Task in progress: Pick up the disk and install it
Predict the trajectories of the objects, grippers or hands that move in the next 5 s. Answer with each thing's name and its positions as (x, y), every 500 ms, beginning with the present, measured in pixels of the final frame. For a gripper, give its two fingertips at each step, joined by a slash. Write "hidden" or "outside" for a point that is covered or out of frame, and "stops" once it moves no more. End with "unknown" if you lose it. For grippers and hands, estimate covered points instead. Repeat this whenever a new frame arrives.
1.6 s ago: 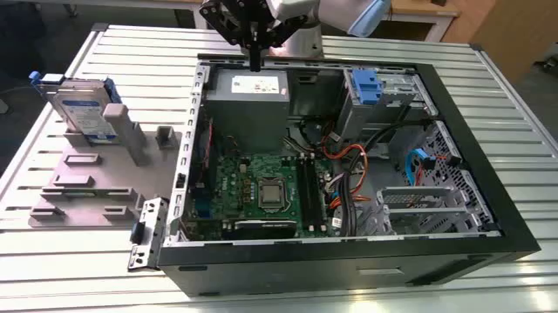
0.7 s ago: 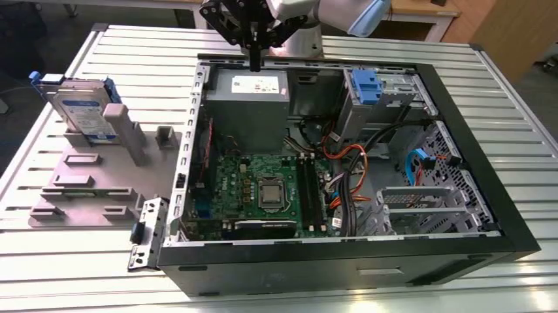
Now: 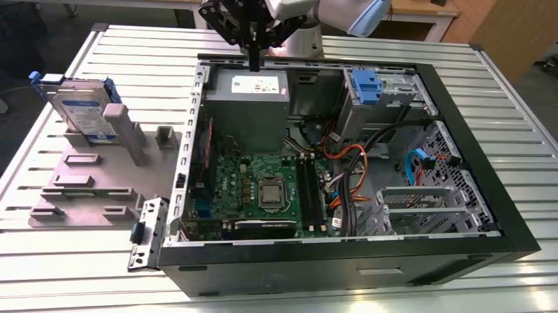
gripper: (261, 76)/(260, 76) (257, 76)/(256, 76) (253, 76)/(253, 76) (252, 76)/(252, 76) (252, 76)/(252, 76) (250, 76)/(250, 76) (246, 76)/(246, 76) (241, 76)/(241, 76) (235, 76)/(235, 76) (228, 77)/(228, 77) (222, 77)/(222, 77)

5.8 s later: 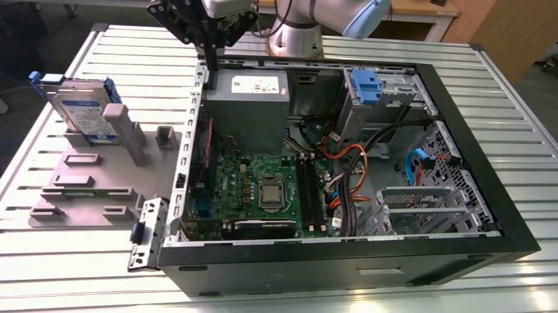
gripper: (221, 77)/(221, 77) (214, 78)/(214, 78) (205, 78)/(205, 78) (195, 79)/(195, 79) (188, 79)/(187, 79) (181, 80)/(180, 80) (174, 80)/(174, 80) (170, 80)/(169, 80) (165, 80)/(165, 80) (160, 81)/(160, 81) (155, 81)/(154, 81)

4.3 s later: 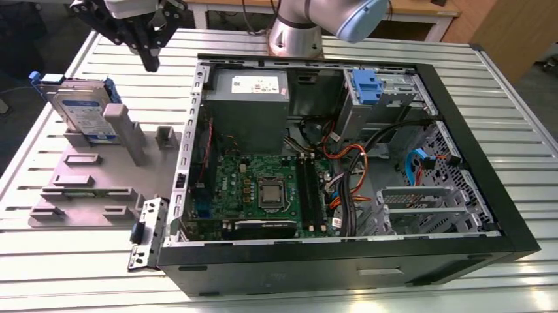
gripper: (162, 81)/(162, 81) (157, 81)/(157, 81) (151, 82)/(150, 82) (145, 82)/(144, 82) (139, 83)/(139, 83) (131, 84)/(131, 84) (123, 85)/(122, 85) (117, 86)/(117, 86) (109, 86)/(109, 86) (104, 87)/(103, 87) (98, 87)/(97, 87)

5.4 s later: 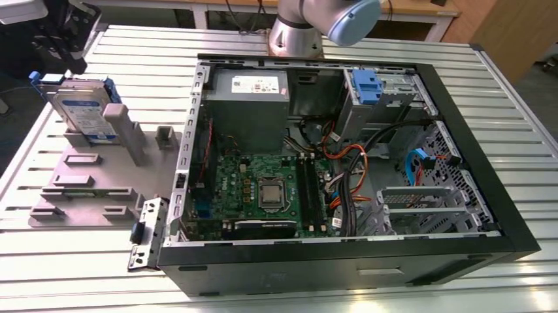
gripper: (92, 87)/(92, 87) (88, 87)/(87, 87) (85, 87)/(84, 87) (84, 88)/(84, 88) stops

